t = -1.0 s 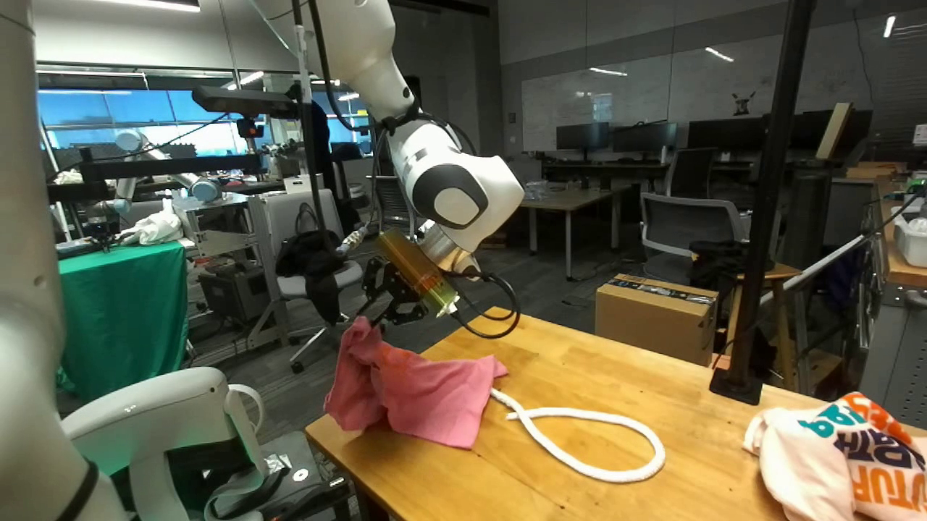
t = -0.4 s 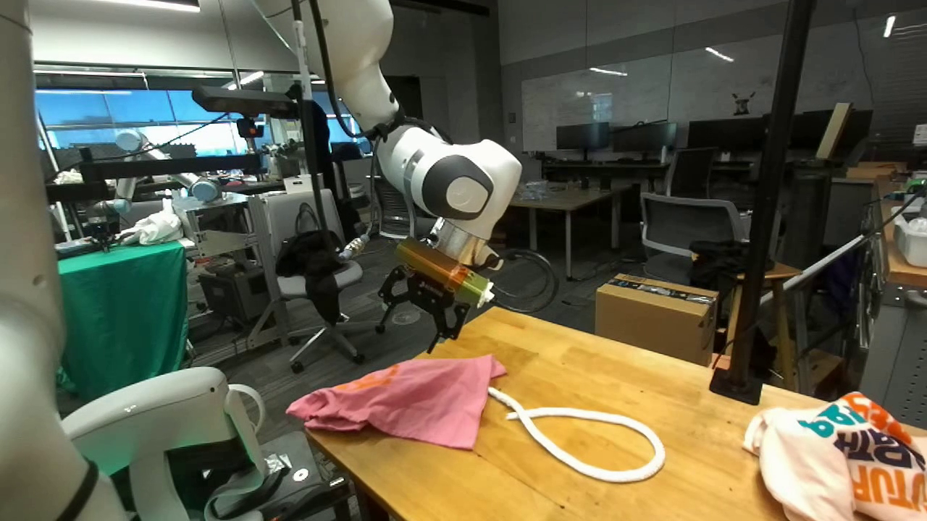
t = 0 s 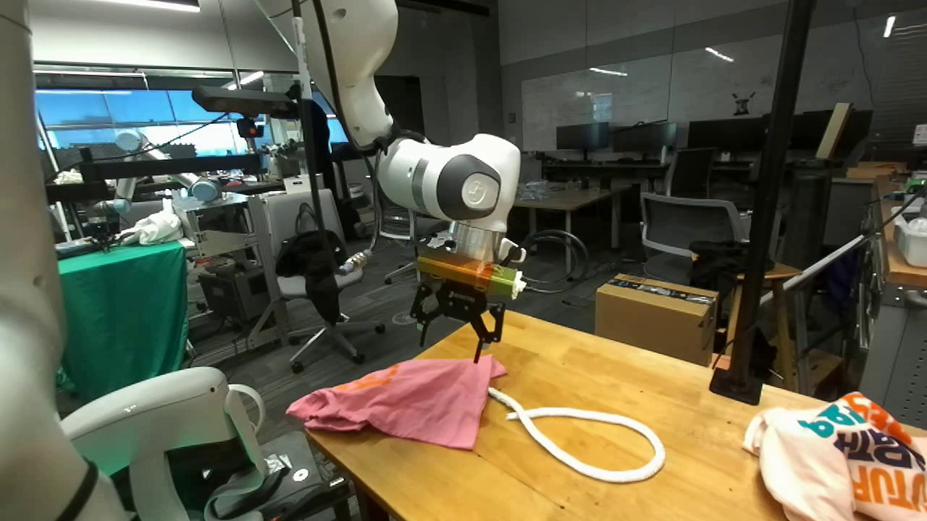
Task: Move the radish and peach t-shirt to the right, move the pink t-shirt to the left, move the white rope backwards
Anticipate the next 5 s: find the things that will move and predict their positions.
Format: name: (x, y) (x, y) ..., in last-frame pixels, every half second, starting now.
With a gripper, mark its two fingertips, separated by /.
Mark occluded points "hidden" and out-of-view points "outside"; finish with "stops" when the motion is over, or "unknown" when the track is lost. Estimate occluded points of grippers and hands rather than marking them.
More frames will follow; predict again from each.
gripper: (475, 360)/(425, 345) (538, 359)/(487, 350) (574, 378)/(522, 364) (577, 412)/(528, 399) (544, 402)/(497, 393) (527, 409)/(475, 404) (545, 410)/(491, 412) (554, 403)/(501, 408) (547, 407)/(496, 413) (536, 410)/(487, 415) (546, 410)/(497, 417)

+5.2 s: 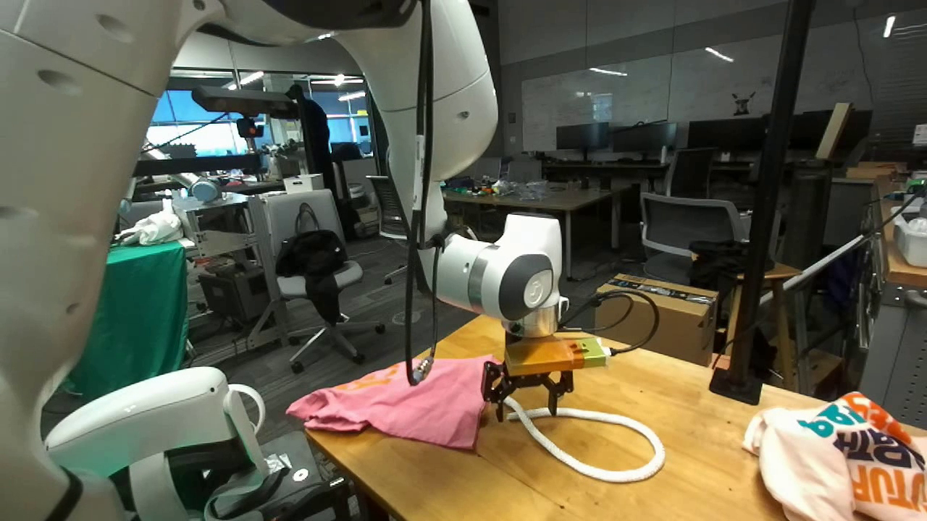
white rope: (582, 437) (582, 437) (582, 437) (582, 437) (587, 436) (600, 434) (612, 431) (620, 428) (624, 424) stops
gripper: (550, 411)/(502, 418) (552, 416)/(504, 422) (552, 424)/(505, 430) (554, 427)/(510, 432) (545, 428)/(528, 430) (550, 427)/(545, 428) (566, 410)/(561, 411) (581, 404)/(576, 405) (590, 398)/(574, 399) (581, 380)/(537, 382) (566, 323)/(510, 323)

